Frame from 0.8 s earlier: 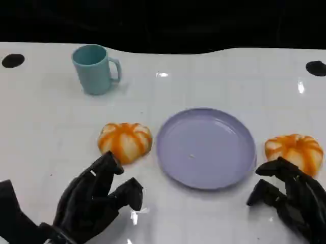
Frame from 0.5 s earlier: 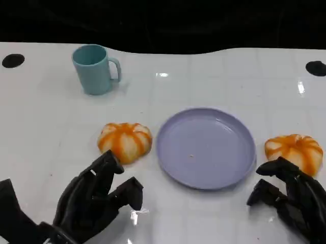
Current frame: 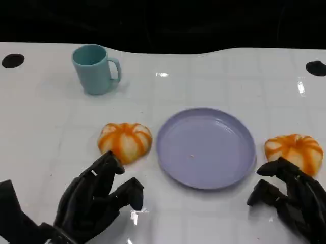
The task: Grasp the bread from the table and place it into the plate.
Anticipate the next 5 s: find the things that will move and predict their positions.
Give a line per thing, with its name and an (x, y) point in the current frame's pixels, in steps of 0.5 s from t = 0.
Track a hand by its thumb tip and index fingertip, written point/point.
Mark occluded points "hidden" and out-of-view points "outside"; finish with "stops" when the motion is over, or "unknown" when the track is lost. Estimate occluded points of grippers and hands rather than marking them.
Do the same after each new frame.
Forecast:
orange-striped round bread: (125, 143) (125, 143) (125, 143) (125, 143) (125, 143) (125, 143) (127, 141) (133, 135) (146, 119) (158, 102) (190, 110)
left black robot hand: (138, 209)/(122, 172) (141, 191)/(133, 144) (145, 173)/(144, 116) (144, 164)/(146, 109) (140, 162)/(141, 117) (136, 160)/(136, 125) (135, 157)/(136, 127) (138, 151)/(140, 122) (148, 137)/(150, 106) (157, 124)/(161, 89) (186, 129)/(193, 97)

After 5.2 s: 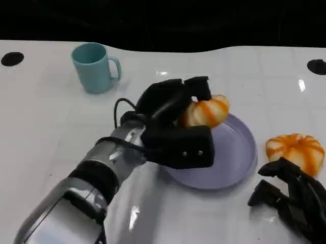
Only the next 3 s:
orange-striped round bread: (203, 113) (209, 130) (208, 141) (200, 150) (196, 154) stops
left black robot hand: (198, 132)/(206, 100) (203, 144)/(214, 118) (201, 147)/(212, 111) (201, 147)/(213, 110) (197, 121)/(214, 80) (167, 127)/(193, 89) (160, 167)/(148, 129)

